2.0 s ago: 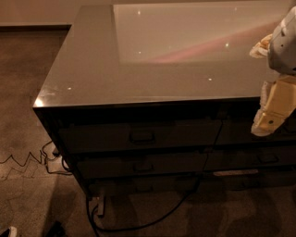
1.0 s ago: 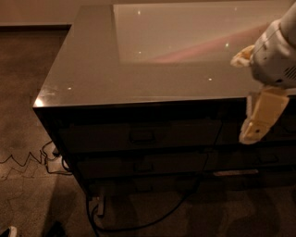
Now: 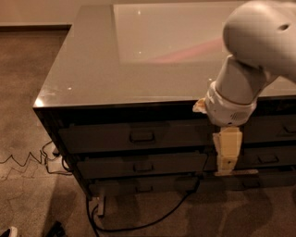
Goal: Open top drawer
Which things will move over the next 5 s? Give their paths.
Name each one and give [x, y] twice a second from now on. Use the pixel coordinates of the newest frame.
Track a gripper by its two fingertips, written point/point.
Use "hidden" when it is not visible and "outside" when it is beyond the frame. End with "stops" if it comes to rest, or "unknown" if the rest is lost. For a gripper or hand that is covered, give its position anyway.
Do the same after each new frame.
robot gripper: [194, 109]/[223, 173] [193, 109]/[222, 174] [182, 111]/[216, 178] [174, 112]/[212, 180] [175, 111]/[213, 175] [177, 106]/[211, 167] [178, 104]/[210, 164] [177, 114]/[208, 174] [177, 119]/[206, 177] [178, 121]/[203, 176] [178, 124]/[199, 177]

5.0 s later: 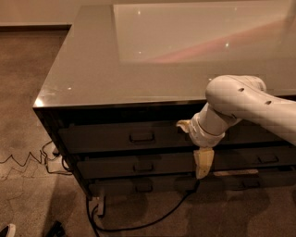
grey drawer with metal handle: [141, 135] [141, 135] [141, 135] [141, 135] [141, 135] [141, 135] [141, 135] [141, 137] [141, 141] [141, 144] [141, 144]
robot gripper: [178, 124]/[199, 177] [176, 123]/[195, 175] [176, 120]/[193, 172] [175, 117]/[190, 169] [173, 116]/[185, 166] [170, 116]/[181, 162] [168, 117]/[176, 156] [169, 121]/[173, 150] [172, 131]/[175, 148] [175, 136]/[177, 151] [175, 137]/[178, 152]

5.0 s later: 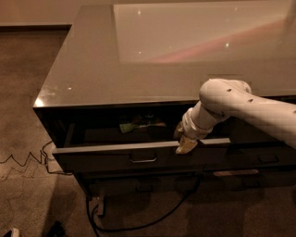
grey drawer with metal handle: [141, 144] [141, 143] [141, 143] [141, 145] [141, 150] [141, 154] stops
green chip bag: [142, 116] [142, 115] [142, 114] [142, 116] [142, 123] [143, 129] stops
robot gripper: [175, 137]/[178, 152] [175, 134]/[177, 156] [174, 134]/[183, 175] [175, 138]/[188, 190] [176, 147]/[185, 186] [177, 155]/[183, 182] [178, 158]/[182, 180] [176, 149]/[187, 188] [174, 140]/[191, 197] [181, 143]/[197, 204] [184, 147]/[197, 201]

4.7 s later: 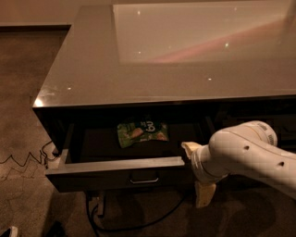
grey drawer with metal handle: [142, 154] [142, 154] [142, 155] [142, 156] [142, 157] [142, 160] [142, 162] [142, 163] [142, 163] [142, 165] [142, 167]
green chip bag: [142, 129] [143, 130] [143, 131] [143, 131] [143, 133] [144, 136] [144, 140] [144, 141] [144, 141] [144, 143] [144, 145]
robot gripper: [183, 144]/[199, 206] [185, 149]/[196, 199] [186, 154]/[193, 192] [187, 158]/[191, 187] [188, 160]/[192, 186] [189, 163]/[195, 194] [190, 166]/[197, 202] [190, 154]/[208, 220] [188, 154]/[205, 219] [188, 162]/[201, 214] [188, 171]/[197, 209]

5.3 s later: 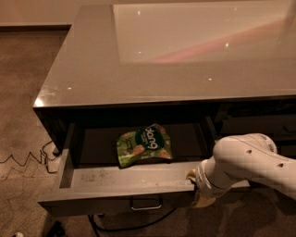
grey drawer with metal handle: [142, 168] [142, 168] [142, 167] [142, 167] [142, 169] [142, 169] [142, 169] [143, 171] [143, 172] [143, 178] [143, 180]
green chip bag: [144, 146] [144, 145] [144, 144] [144, 145] [145, 148] [145, 148] [145, 148] [145, 149] [145, 150] [146, 157] [146, 159]
robot gripper: [188, 176]/[194, 205] [188, 176]/[194, 203] [188, 175]/[193, 201] [188, 174]/[194, 205] [187, 172]/[197, 220] [190, 165]/[206, 235] [189, 169]/[207, 235] [188, 176]/[200, 229] [187, 184]/[193, 220] [189, 193]/[195, 223] [190, 197]/[196, 224]

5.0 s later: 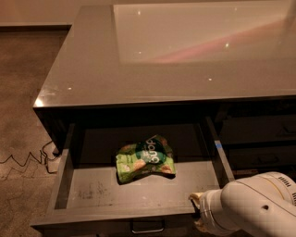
robot gripper: [190, 197]/[196, 224] [190, 197]/[196, 224] [191, 191]/[201, 228] [192, 182]/[209, 235] [192, 175]/[212, 235] [191, 164]/[213, 235] [187, 158]/[208, 234] [180, 144]/[200, 215] [177, 137]/[192, 194] [178, 150]/[184, 175] [183, 163]/[184, 170]

